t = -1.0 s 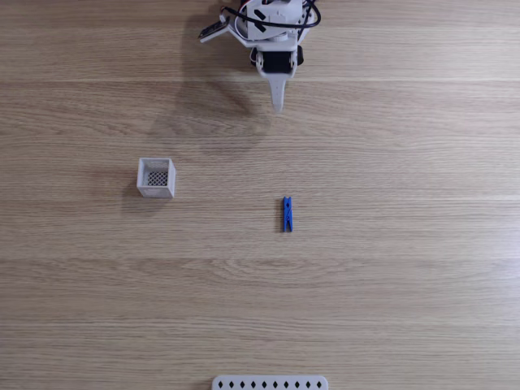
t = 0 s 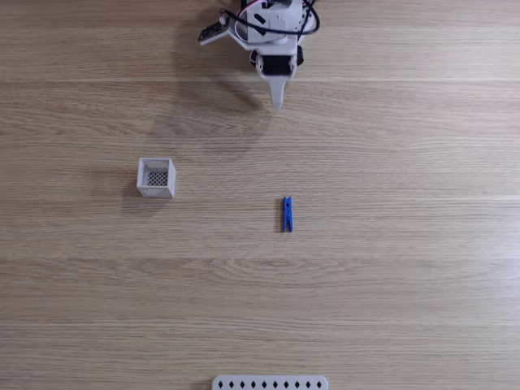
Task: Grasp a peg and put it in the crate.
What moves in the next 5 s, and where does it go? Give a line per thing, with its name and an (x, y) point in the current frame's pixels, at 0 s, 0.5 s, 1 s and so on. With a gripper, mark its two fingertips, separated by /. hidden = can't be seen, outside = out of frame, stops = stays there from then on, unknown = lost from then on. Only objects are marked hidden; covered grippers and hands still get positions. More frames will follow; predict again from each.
blue clothes peg: (288, 214) (288, 214) (288, 214) (288, 214) (288, 214) hidden hidden hidden (180, 193) (134, 165) (142, 168)
gripper: (279, 104)/(279, 104) (278, 123)/(278, 123) (273, 154)/(273, 154) (274, 184)/(274, 184) (284, 192)/(300, 193) (284, 199)/(300, 200) (279, 199)/(284, 200) (269, 212)/(273, 212) (178, 180)/(182, 182) (152, 160)/(155, 162) (157, 160)/(160, 162)

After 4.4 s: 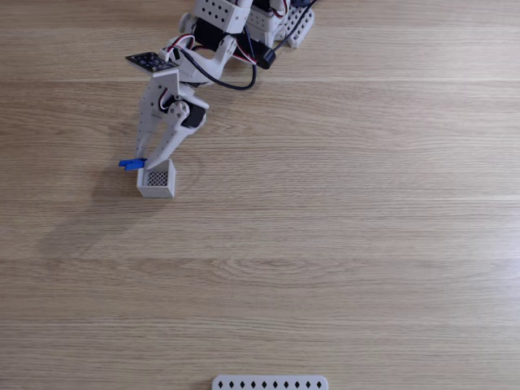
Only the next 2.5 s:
blue clothes peg: (132, 164) (140, 167) (147, 170) stops
gripper: (149, 161)/(152, 163) (156, 160)/(159, 162) (160, 163)/(172, 171) (188, 169)/(188, 169) (250, 142)/(250, 142) (268, 118)/(268, 118)

